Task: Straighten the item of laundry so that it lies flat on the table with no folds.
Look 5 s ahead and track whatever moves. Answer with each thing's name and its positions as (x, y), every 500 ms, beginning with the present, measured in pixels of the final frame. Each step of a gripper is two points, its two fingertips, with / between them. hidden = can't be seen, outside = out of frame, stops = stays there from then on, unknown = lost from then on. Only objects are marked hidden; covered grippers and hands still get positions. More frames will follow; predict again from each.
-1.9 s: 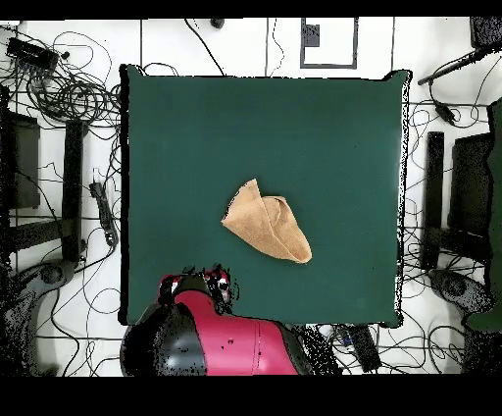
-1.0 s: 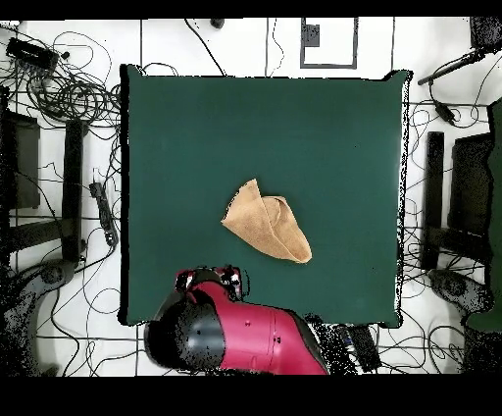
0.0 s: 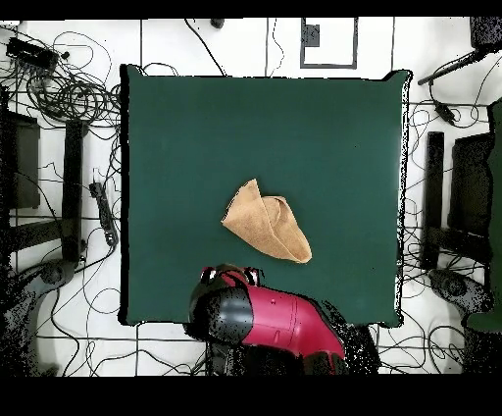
gripper: (225, 269)/(242, 270) (225, 271)/(242, 271) (226, 270)/(243, 270) (225, 275)/(241, 275) (222, 276)/(238, 277) (222, 279)/(238, 279) (229, 281)/(245, 282) (239, 282)/(254, 283) (242, 280)/(258, 280) (256, 274)/(271, 275) (258, 274)/(273, 274)

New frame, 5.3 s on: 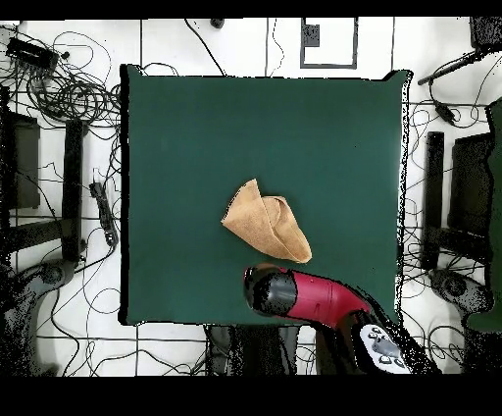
gripper: (258, 274)/(273, 274) (265, 276)/(280, 276) (281, 283)/(296, 284) (287, 289)/(302, 290) (289, 290)/(303, 291) (286, 296)/(301, 296) (283, 309)/(298, 309) (282, 311)/(298, 311) (283, 294)/(298, 293) (284, 266)/(299, 265) (282, 252)/(297, 251)

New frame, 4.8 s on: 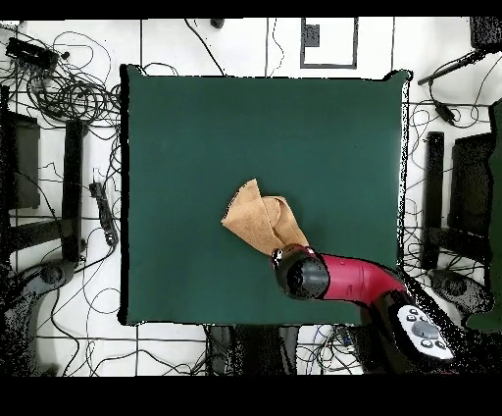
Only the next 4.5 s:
gripper: (283, 254)/(298, 253) (279, 251)/(293, 250) (275, 255)/(290, 254) (274, 256)/(289, 255) (269, 258)/(284, 257) (269, 259)/(283, 257) (270, 259)/(282, 258) (275, 258)/(275, 258) stops

